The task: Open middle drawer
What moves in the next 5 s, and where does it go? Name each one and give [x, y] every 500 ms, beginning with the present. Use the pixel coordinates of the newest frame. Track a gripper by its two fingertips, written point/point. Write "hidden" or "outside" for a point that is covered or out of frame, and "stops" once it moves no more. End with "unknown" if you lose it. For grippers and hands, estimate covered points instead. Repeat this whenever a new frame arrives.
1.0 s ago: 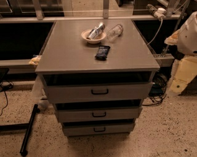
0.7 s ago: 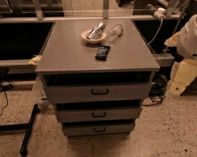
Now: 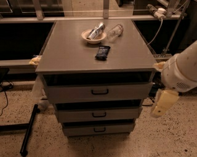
robot gripper with yellow fingers: [154, 66]/[155, 116] [137, 83]/[138, 126] [131, 93]/[132, 133] [131, 98]/[132, 138] [130, 104]/[130, 142] [128, 106]/[127, 143] [128, 107]/[127, 143] [127, 106]/[126, 141] [125, 106]/[124, 138] [123, 104]/[123, 135] [120, 102]/[121, 131]

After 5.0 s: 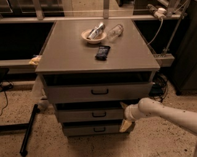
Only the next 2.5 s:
grey drawer with black handle: [98, 114] [98, 114] [98, 114] [98, 114] [99, 115] [99, 119]
robot gripper with yellow fingers: [120, 102]/[121, 131] [118, 102]/[119, 130] [118, 102]/[119, 131] [119, 104]/[121, 133] [120, 106]/[124, 136] [122, 110]/[127, 139]

